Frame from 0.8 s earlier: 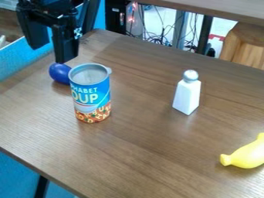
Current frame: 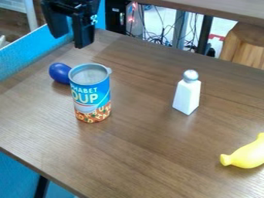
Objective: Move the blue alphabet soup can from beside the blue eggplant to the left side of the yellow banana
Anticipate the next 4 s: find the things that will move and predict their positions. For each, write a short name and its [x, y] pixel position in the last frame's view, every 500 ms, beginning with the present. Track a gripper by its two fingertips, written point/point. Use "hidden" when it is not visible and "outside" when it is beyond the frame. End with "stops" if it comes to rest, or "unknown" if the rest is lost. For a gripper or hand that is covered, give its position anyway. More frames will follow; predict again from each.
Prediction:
blue alphabet soup can: [91, 93] [91, 93] [99, 97] [118, 107] [137, 117] [184, 139] [203, 148] stops
black robot gripper: [61, 36]/[84, 46] [40, 41]/[62, 52] [39, 53]/[59, 63] [66, 74]/[86, 84] [94, 96]/[112, 105] [125, 98]/[146, 111] [112, 59]/[134, 69] [69, 29]/[90, 38] [61, 29]/[81, 39]

